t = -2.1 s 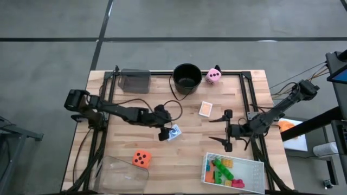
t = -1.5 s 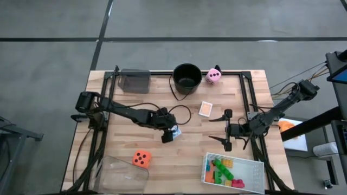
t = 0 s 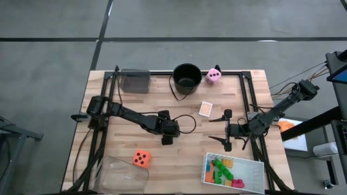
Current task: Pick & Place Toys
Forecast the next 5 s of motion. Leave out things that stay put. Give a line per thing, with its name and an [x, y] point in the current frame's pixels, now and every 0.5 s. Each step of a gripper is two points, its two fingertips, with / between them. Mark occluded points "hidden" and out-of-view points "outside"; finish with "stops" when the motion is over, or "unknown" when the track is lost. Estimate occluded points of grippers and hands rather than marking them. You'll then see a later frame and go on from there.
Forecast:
blue card deck: hidden hidden [170, 127] [169, 126] [169, 123] [170, 119] [152, 92] [142, 84] [137, 83] stops
robot's left gripper: [170, 121]/[172, 132] [168, 119]/[170, 132] [167, 119]/[169, 132] [166, 120]/[169, 131] [166, 118]/[169, 128] [172, 117]/[173, 128] [152, 90]/[158, 97] [136, 80]/[144, 83] [135, 80]/[144, 83] [152, 84]/[157, 91] [161, 106]/[162, 117]
robot's right gripper: [209, 136]/[209, 122] [209, 136]/[209, 122] [209, 137]/[209, 123] [209, 137]/[209, 123] [209, 137]/[209, 123] [209, 137]/[209, 123] [209, 137]/[209, 123] [209, 137]/[209, 123] [209, 137]/[209, 123] [206, 130]/[208, 116] [198, 112]/[201, 103]

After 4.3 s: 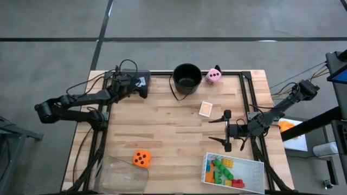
orange card deck: [205, 109] [205, 109] [205, 109] [205, 109] [205, 110] [196, 118] [195, 119] [195, 119] hidden hidden [175, 124]
robot's left gripper: [141, 80]/[149, 84] [160, 99]/[162, 109] [160, 108]/[161, 119] [159, 108]/[161, 119] [159, 108]/[161, 119] [159, 108]/[161, 119] [159, 108]/[161, 119] [154, 101]/[159, 111] [151, 101]/[155, 112] [150, 102]/[155, 113] [155, 108]/[159, 118]
robot's right gripper: [208, 137]/[209, 123] [200, 118]/[204, 106] [200, 106]/[201, 104] [203, 109]/[203, 108] [204, 112]/[204, 112] [181, 123]/[181, 123] [192, 122]/[192, 122] [194, 121]/[194, 121] [176, 124]/[176, 124] [168, 130]/[168, 130] [180, 131]/[180, 131]

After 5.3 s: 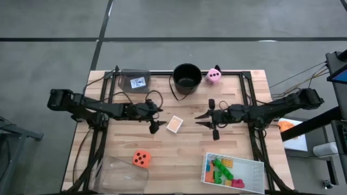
orange card deck: [175, 124] [175, 124] [175, 124] [175, 124] hidden hidden hidden [164, 114] [143, 83] [140, 81] [139, 84]
robot's left gripper: [163, 111]/[166, 122] [173, 113]/[178, 125] [174, 115]/[181, 126] [171, 115]/[179, 125] [172, 118]/[179, 129] [174, 121]/[177, 126] [170, 122]/[171, 124] [168, 118]/[168, 120] [146, 85]/[147, 86] [140, 84]/[142, 85] [135, 83]/[143, 86]
robot's right gripper: [195, 122]/[194, 119] [201, 128]/[200, 113] stops

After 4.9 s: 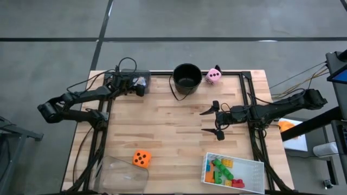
orange die: [142, 159] [142, 159] [142, 159] [142, 159] [142, 158] [144, 149] [156, 116] [166, 107] [176, 99] stops
robot's left gripper: [136, 83]/[143, 86] [135, 80]/[144, 83] [146, 93]/[150, 101] [145, 129]/[142, 141] [142, 145]/[140, 156] [139, 125]/[141, 138] [138, 100]/[145, 112] [142, 111]/[147, 123] [153, 101]/[159, 112] [164, 90]/[172, 98] [170, 88]/[178, 95]
robot's right gripper: [201, 129]/[200, 115] [201, 129]/[200, 115] [201, 129]/[200, 115] [201, 130]/[200, 116] [201, 130]/[200, 116] [201, 130]/[200, 116] [201, 129]/[200, 116] [201, 129]/[200, 116] [200, 126]/[200, 112] [195, 117]/[198, 104] [194, 118]/[197, 106]

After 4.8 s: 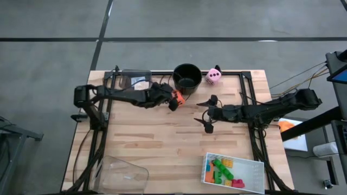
orange die: [176, 99] [176, 99] [174, 102] [174, 101] [167, 104] [165, 102] stops
robot's left gripper: [168, 89]/[176, 96] [167, 93]/[170, 97] [165, 100]/[168, 103] [173, 98]/[177, 104] [159, 104]/[162, 108] [159, 109]/[161, 114] [163, 98]/[167, 111] [161, 91]/[168, 102] [162, 94]/[168, 105] [163, 94]/[168, 106] [160, 98]/[166, 109]

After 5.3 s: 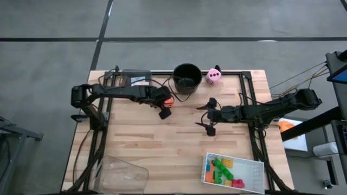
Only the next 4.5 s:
orange die: [165, 100] [165, 101] [165, 100] [164, 100] [164, 103] [156, 111] [138, 136] [126, 159] [124, 171] [127, 177]
robot's left gripper: [163, 100]/[168, 110] [164, 94]/[170, 106] [162, 94]/[167, 105] [162, 97]/[166, 105] [161, 98]/[164, 105] [157, 101]/[159, 108] [135, 127]/[135, 134] [121, 162]/[117, 171] [122, 164]/[119, 172] [124, 158]/[119, 172]

